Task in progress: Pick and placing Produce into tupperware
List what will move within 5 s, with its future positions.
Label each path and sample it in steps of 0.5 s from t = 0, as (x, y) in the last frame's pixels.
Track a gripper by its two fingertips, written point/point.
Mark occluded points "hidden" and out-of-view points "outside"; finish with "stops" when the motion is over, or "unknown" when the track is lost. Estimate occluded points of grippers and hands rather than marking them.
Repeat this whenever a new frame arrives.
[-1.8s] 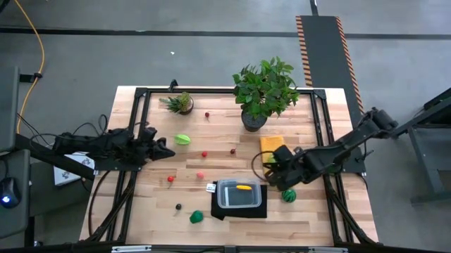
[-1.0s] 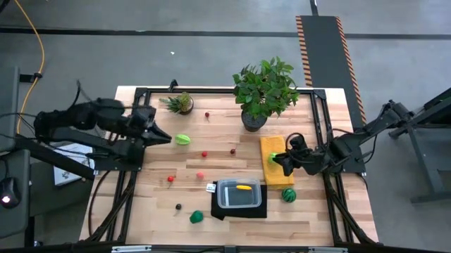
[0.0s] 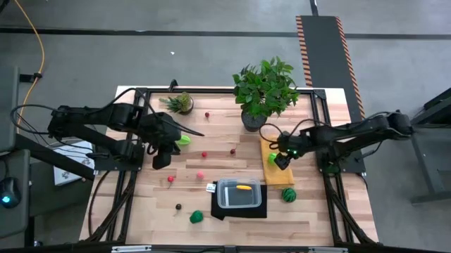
green apple: (273, 158) hidden hidden hidden hidden (273, 158) (273, 159) (272, 161) (266, 165) (258, 169) (249, 174)
robot's right gripper: (277, 161)/(285, 154) (271, 163)/(278, 155) (270, 160)/(278, 151) (269, 161)/(277, 151) (268, 164)/(275, 155) (269, 163)/(274, 156) (269, 164)/(274, 157) (269, 164)/(273, 158) (261, 172)/(263, 167) (257, 176)/(255, 171) (251, 175)/(249, 169)

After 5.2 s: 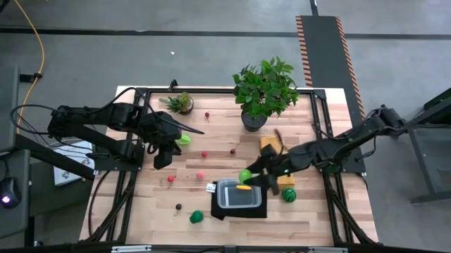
green apple: (245, 176) (241, 184) (238, 189) hidden hidden hidden hidden hidden hidden (233, 190) (233, 190)
robot's right gripper: (244, 182)/(243, 174) (238, 191)/(240, 180) (239, 199)/(242, 189) (237, 199)/(241, 189) (236, 197)/(241, 188) (236, 198)/(241, 189) (236, 198)/(241, 188) (236, 198)/(241, 187) (235, 198)/(241, 187) (237, 190)/(241, 179) (261, 160)/(266, 148)

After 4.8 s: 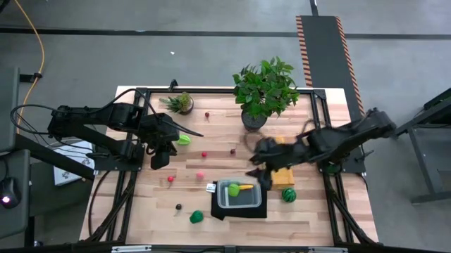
robot's left gripper: (176, 153)/(176, 155) (177, 151)/(177, 153) (177, 150)/(177, 152) (177, 150)/(177, 152) (178, 150)/(178, 152) (189, 148)/(189, 150) (194, 144)/(195, 146) (198, 150)/(199, 151) stops
robot's right gripper: (246, 174)/(250, 162) (276, 150)/(283, 139) (281, 160)/(289, 152) (283, 174)/(291, 168) (267, 166)/(271, 158) (281, 181)/(282, 170) (295, 195)/(290, 182) (294, 199)/(289, 185) (292, 202)/(287, 186) stops

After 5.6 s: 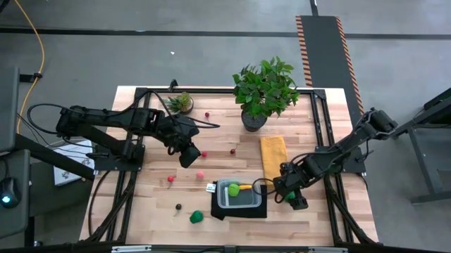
small striped watermelon: (289, 195) hidden hidden hidden hidden hidden hidden hidden (285, 186) (272, 184) (256, 183)
robot's left gripper: (200, 153)/(200, 154) (200, 153)/(200, 154) (200, 153)/(200, 154) (200, 153)/(200, 154) (199, 153)/(199, 155) (199, 153)/(199, 155) (199, 153)/(199, 155) (199, 153)/(199, 155) (199, 153)/(199, 154) (199, 153)/(200, 154) (196, 162)/(196, 163)
robot's right gripper: (290, 203)/(284, 185) (294, 205)/(288, 187) (291, 206)/(284, 187) (292, 206)/(285, 188) (292, 207)/(286, 189) (291, 205)/(286, 190) (291, 204)/(287, 190) (292, 202)/(287, 187) (288, 194)/(285, 179) (273, 194)/(269, 179) (252, 189)/(251, 176)

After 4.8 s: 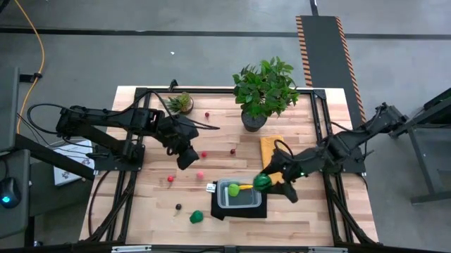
small striped watermelon: (262, 183) (247, 183) (246, 187) (245, 191) hidden hidden hidden (249, 193) stops
robot's left gripper: (198, 157)/(198, 159) (195, 164)/(195, 166) (188, 166)/(188, 167) (181, 166)/(181, 168) (181, 163)/(181, 165) (181, 163)/(181, 164) (181, 163)/(181, 164) (181, 162)/(181, 164) (173, 160)/(173, 162) (163, 143)/(163, 145) (156, 138)/(156, 140)
robot's right gripper: (262, 191)/(259, 177) (245, 191)/(245, 178) (240, 193)/(243, 179) (241, 197)/(245, 183) (242, 197)/(247, 184) (241, 198)/(246, 186) (241, 199)/(247, 185) (238, 196)/(244, 182) (259, 166)/(267, 154) (274, 159)/(283, 148) (280, 161)/(291, 152)

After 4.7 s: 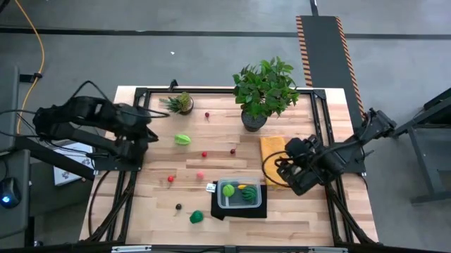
robot's left gripper: (158, 138)/(158, 139) (161, 145)/(161, 146) (174, 147)/(174, 149) (180, 140)/(181, 151) (177, 129)/(178, 140) (181, 128)/(180, 139) (184, 130)/(182, 143) (185, 133)/(182, 145) stops
robot's right gripper: (280, 157)/(291, 147) (277, 169)/(286, 164) (283, 162)/(290, 159) (282, 161)/(287, 157) (280, 156)/(286, 153) stops

